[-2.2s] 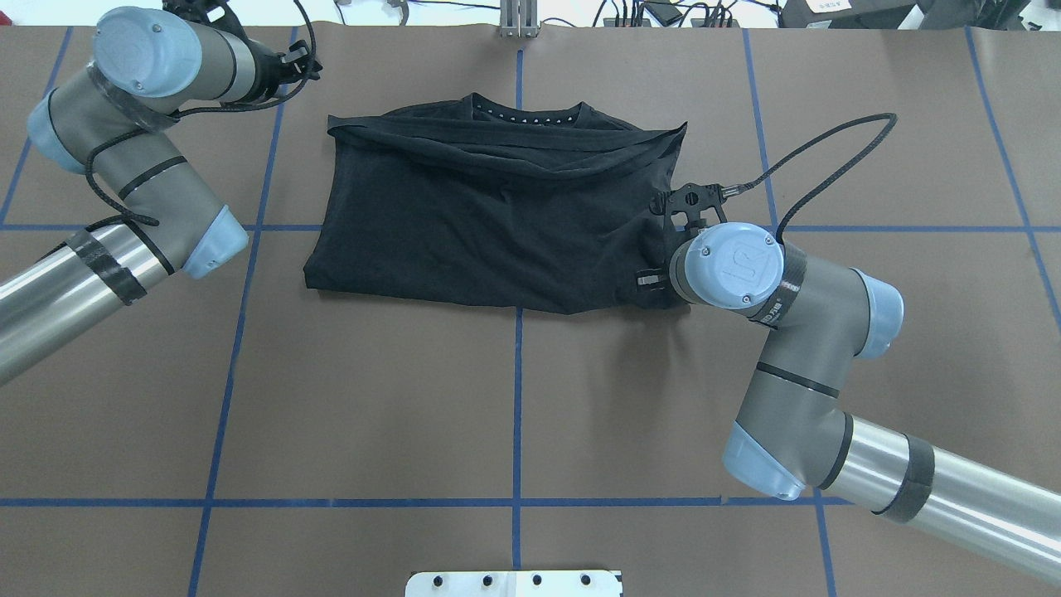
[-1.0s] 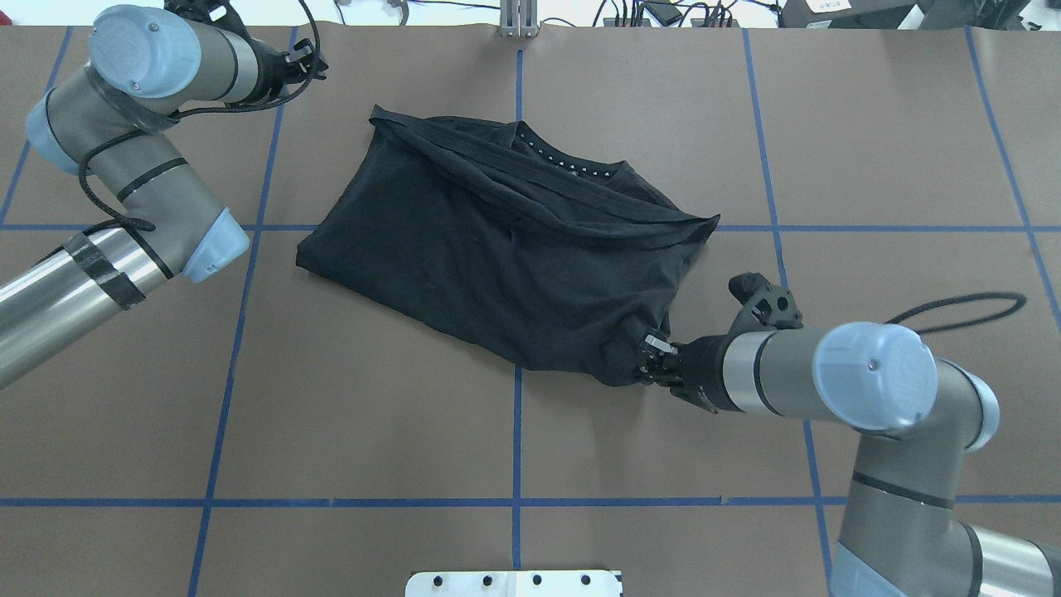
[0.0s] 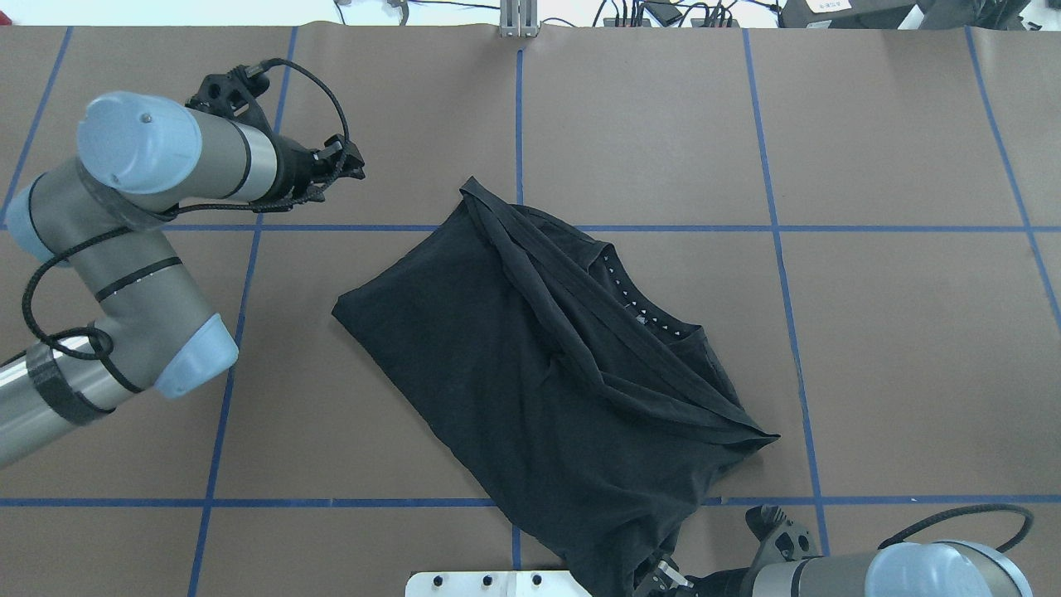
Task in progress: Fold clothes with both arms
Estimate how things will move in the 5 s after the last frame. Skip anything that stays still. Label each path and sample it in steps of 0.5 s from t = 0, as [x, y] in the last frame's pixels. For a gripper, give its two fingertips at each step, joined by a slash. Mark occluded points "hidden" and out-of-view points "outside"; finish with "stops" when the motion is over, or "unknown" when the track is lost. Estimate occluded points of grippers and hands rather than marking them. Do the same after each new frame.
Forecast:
black t-shirt: [555, 391] [555, 391] [555, 391] [555, 391] [555, 391] [546, 382] [520, 349] [482, 295] [443, 241] stops
robot's left gripper: [324, 199]/[361, 178] [340, 319]/[381, 298] [343, 356]/[383, 337] [339, 344]/[377, 325] [333, 330]/[369, 312] [343, 315]/[367, 302] [317, 207]/[318, 206] [364, 73]/[365, 73] [345, 34]/[373, 26] [256, 95]/[312, 82] [236, 107]/[292, 93]
robot's right gripper: outside [632, 520]/[678, 581] [627, 362]/[676, 416] [607, 297]/[659, 346] [609, 294]/[661, 342] [618, 283]/[671, 329] [624, 282]/[677, 328] [624, 281]/[677, 327] [587, 286]/[641, 329] [529, 334]/[593, 355] [475, 360]/[534, 350]

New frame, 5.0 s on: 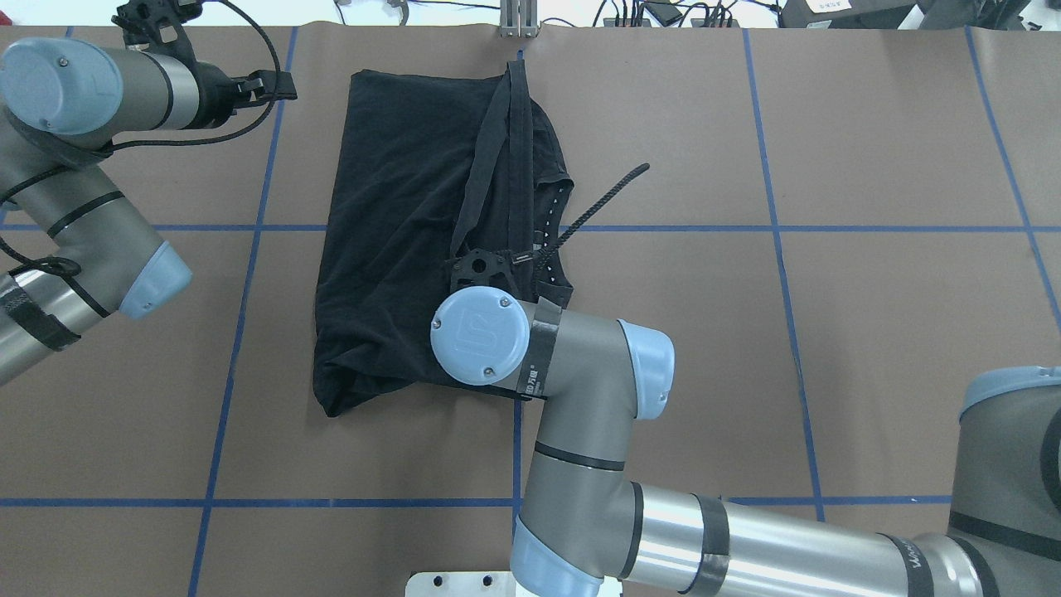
black t-shirt: [441, 237] [441, 237] [441, 237] [442, 238] [448, 240] [461, 254] [486, 292] stops
robot's right gripper: [475, 360]/[533, 350] [483, 360]/[516, 345] [492, 376]/[522, 362] [508, 379]/[518, 374] [523, 373]/[523, 372] [597, 402]/[597, 402] [619, 459]/[621, 459] [591, 437]/[645, 443] [569, 412]/[612, 437] [570, 402]/[608, 428] [573, 397]/[609, 422]

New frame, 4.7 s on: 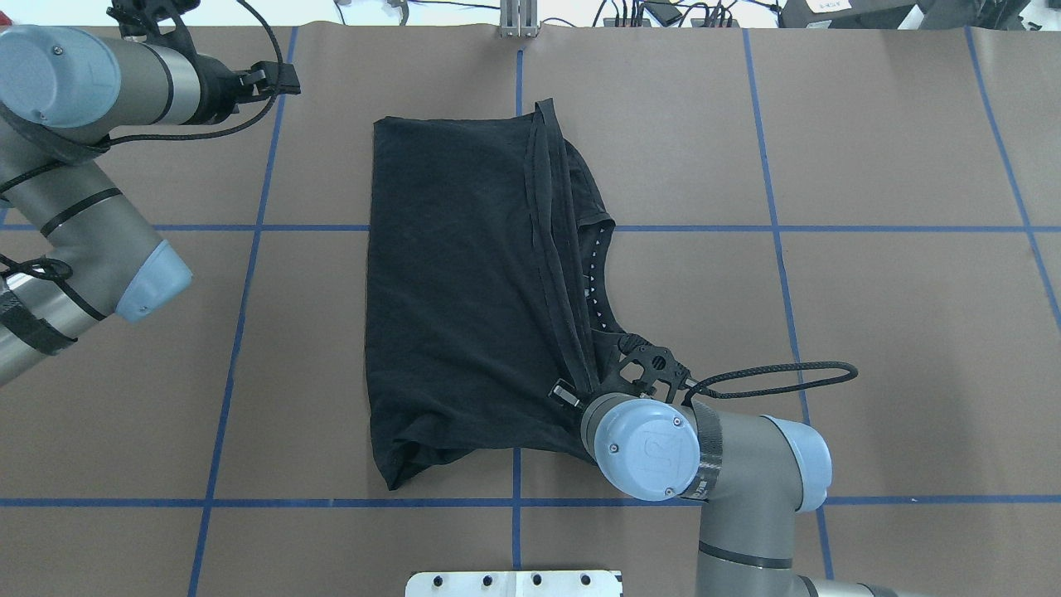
black t-shirt: [486, 292] [486, 292] [486, 292] [486, 292] [487, 294] [491, 300] [498, 312] [506, 324] [513, 336] stops
robot's left gripper: [238, 105]/[295, 88] [234, 107]/[291, 90] [232, 107]/[290, 90] [232, 107]/[289, 90] [231, 107]/[289, 90] [239, 112]/[295, 89] [290, 231]/[338, 193] [366, 426]/[408, 381] [389, 515]/[427, 475] [400, 536]/[432, 501] [414, 530]/[425, 518]
robot's right gripper: [572, 401]/[608, 425] [572, 395]/[608, 420] [564, 395]/[600, 419] [568, 399]/[591, 414] [579, 404]/[582, 406] [583, 409]/[587, 412] [594, 426]/[597, 428] [615, 442]/[618, 444] [612, 452]/[616, 454] stops

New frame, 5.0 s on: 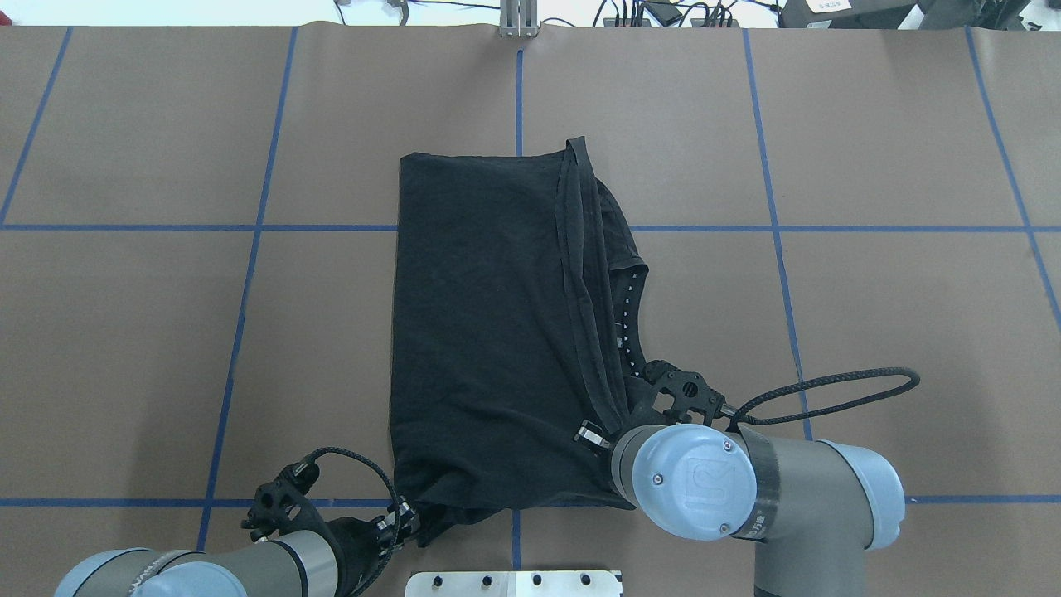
black t-shirt: [514, 338] [517, 346] [521, 354] [522, 340] [520, 303] [519, 266] [521, 247] stops
robot's left gripper: [415, 530]/[425, 518] [406, 531]/[407, 530] [400, 536]/[401, 535] [417, 471]/[417, 470] [405, 312]/[406, 311] [397, 207]/[398, 206] [351, 130]/[373, 109] [344, 133]/[382, 98] [334, 117]/[374, 83] [316, 106]/[355, 70] [308, 109]/[349, 73]
robot's right gripper: [613, 454]/[616, 457] [617, 454]/[620, 456] [636, 465]/[640, 467] [643, 419]/[646, 422] [612, 288]/[615, 291] [591, 206]/[593, 208] [563, 129]/[587, 141] [529, 92]/[580, 120] [535, 216]/[575, 231] [573, 232]/[574, 232] [565, 167]/[565, 167]

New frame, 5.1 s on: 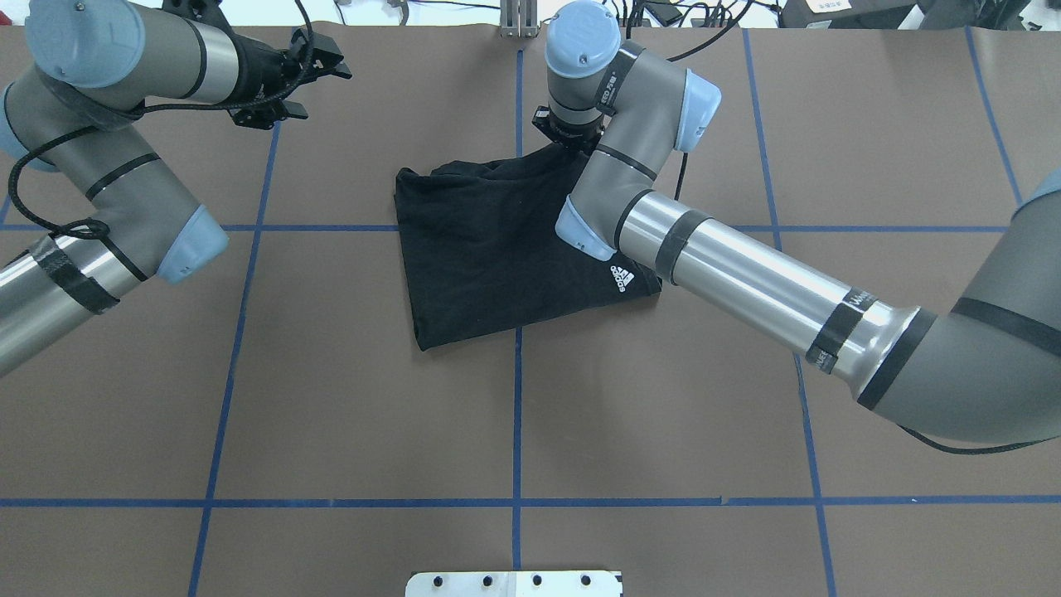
robot's left gripper: [306, 110]/[347, 74] [290, 111]/[332, 77] [197, 151]/[250, 142] [68, 171]/[124, 184] outside outside outside outside outside outside outside
robot's right gripper: [575, 154]/[575, 154] [595, 111]/[595, 111] [691, 100]/[691, 100] [873, 191]/[873, 191] [1026, 261]/[1034, 262] outside outside outside outside stops

